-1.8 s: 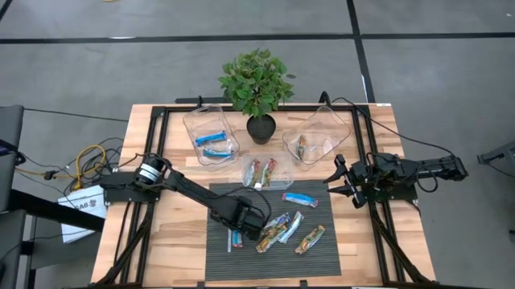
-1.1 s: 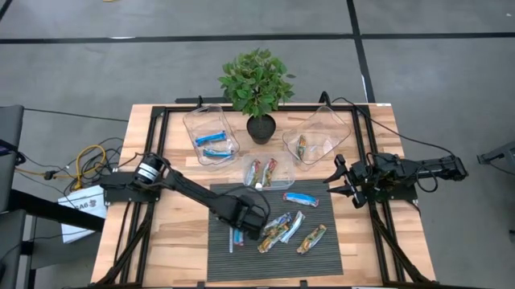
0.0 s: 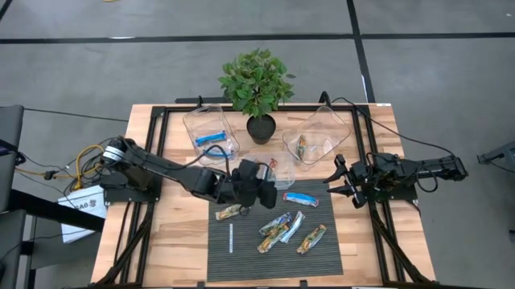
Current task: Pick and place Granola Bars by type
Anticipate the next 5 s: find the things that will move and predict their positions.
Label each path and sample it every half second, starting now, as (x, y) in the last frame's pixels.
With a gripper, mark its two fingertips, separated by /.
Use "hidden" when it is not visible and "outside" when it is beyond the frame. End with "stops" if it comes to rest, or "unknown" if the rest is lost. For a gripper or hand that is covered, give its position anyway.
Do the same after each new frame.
blue and white granola bar: hidden hidden (255, 165) (255, 165) (256, 167) (258, 170) (259, 173) (261, 173) (262, 173) hidden hidden
robot's left gripper: (273, 182)/(274, 183) (270, 170)/(271, 171) (256, 154)/(258, 155) (256, 152)/(258, 153) (257, 154)/(259, 155) (262, 165)/(264, 166) (262, 167)/(264, 168) (261, 167)/(267, 170) (262, 168)/(272, 173) (276, 174)/(283, 183) (256, 196)/(259, 207)

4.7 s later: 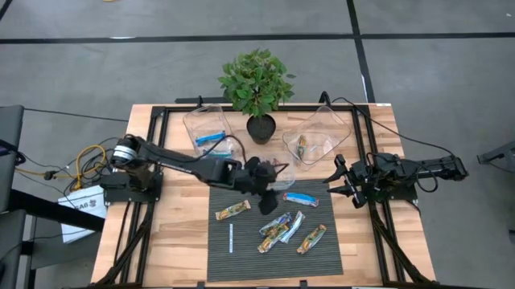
yellow-green and blue granola bar: (233, 210) (233, 210) (233, 210) (233, 210) (233, 210) (233, 210) (234, 210) (235, 210) (247, 203) (275, 187) (281, 177)
robot's left gripper: (276, 181)/(281, 192) (242, 205)/(246, 216) (232, 207)/(236, 219) (231, 202)/(236, 213) (231, 199)/(236, 210) (233, 204)/(237, 214) (233, 205)/(237, 214) (235, 209)/(236, 211) (250, 207)/(251, 209) (282, 184)/(283, 186) (284, 177)/(284, 178)

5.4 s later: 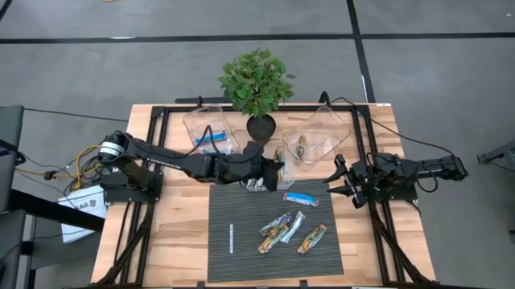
yellow-green and blue granola bar: (280, 166) (295, 157) (299, 163) (299, 164) (299, 163) stops
robot's left gripper: (283, 162)/(284, 163) (296, 155)/(297, 156) (300, 158)/(301, 159) (301, 161)/(302, 162) (301, 159)/(302, 161) (303, 156)/(304, 157) (304, 156)/(305, 157) (305, 156)/(306, 157) (304, 155)/(305, 157) (306, 155)/(307, 156) (304, 158)/(307, 163)
robot's right gripper: (327, 190)/(323, 183) (326, 190)/(323, 183) (326, 190)/(323, 183) (328, 189)/(324, 183) (325, 172)/(322, 172) (328, 170)/(324, 169) (308, 173)/(306, 167) (299, 175)/(296, 167) (298, 173)/(296, 166) (292, 170)/(291, 168) (291, 171)/(291, 169)

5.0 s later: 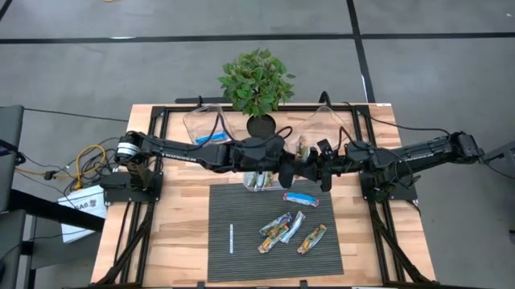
yellow-green and blue granola bar: (303, 162) (309, 150) (316, 138) (315, 138) (313, 141) (310, 145) (309, 148) stops
robot's left gripper: (304, 158)/(307, 163) (290, 154)/(297, 163) (283, 156)/(290, 165) (281, 160)/(288, 168) (281, 160)/(288, 168) (280, 160)/(288, 168) (280, 161)/(288, 169) (280, 161)/(288, 169) (280, 163)/(287, 172) (280, 164)/(287, 172) (279, 167)/(286, 176)
robot's right gripper: (291, 171)/(291, 169) (299, 160)/(299, 158) (308, 143)/(309, 141) (311, 141)/(313, 140) (310, 143)/(312, 142) (310, 147)/(313, 146) (311, 146)/(314, 145) (307, 147)/(316, 145) (304, 140)/(312, 138) (305, 159)/(308, 154) (315, 199)/(313, 189)

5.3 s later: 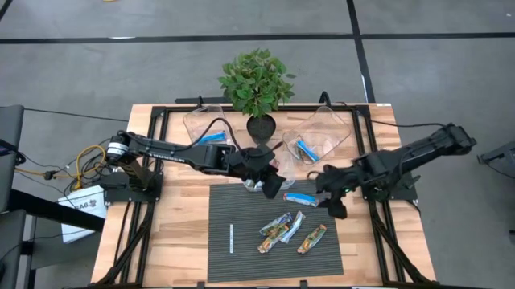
blue granola bar with red end: (301, 199) (301, 199) (299, 199) (297, 197) (297, 198) (291, 192) (282, 169) (283, 160) (283, 159) (280, 169) (280, 172)
robot's left gripper: (279, 170)/(285, 179) (279, 174)/(285, 183) (275, 182)/(279, 194) (272, 195)/(275, 208) (273, 201)/(277, 213) (273, 200)/(276, 212) (273, 200)/(276, 212) (269, 202)/(272, 214) (265, 197)/(265, 210) (254, 195)/(254, 209) (252, 194)/(251, 208)
robot's right gripper: (319, 206)/(317, 195) (311, 206)/(311, 195) (306, 210)/(305, 199) (304, 205)/(304, 200) (305, 206)/(305, 205) (300, 199)/(300, 198) (287, 178)/(287, 178) (284, 167)/(284, 166) (282, 164)/(283, 164) (278, 175)/(278, 175) (278, 175)/(279, 175)

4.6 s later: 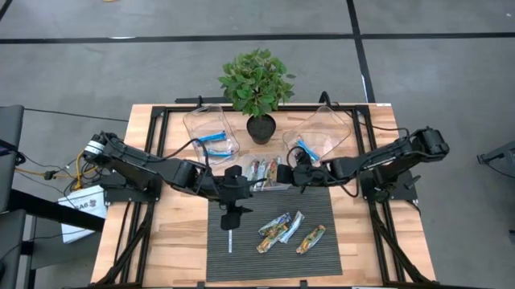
robot's right gripper: (278, 176)/(278, 176) (278, 175)/(279, 175) (277, 172)/(280, 173) (276, 171)/(281, 172) (282, 171)/(287, 172) (282, 171)/(288, 172) (280, 171)/(288, 172) (272, 166)/(279, 167) (267, 176)/(273, 176) (278, 175)/(283, 172) (279, 184)/(284, 179)

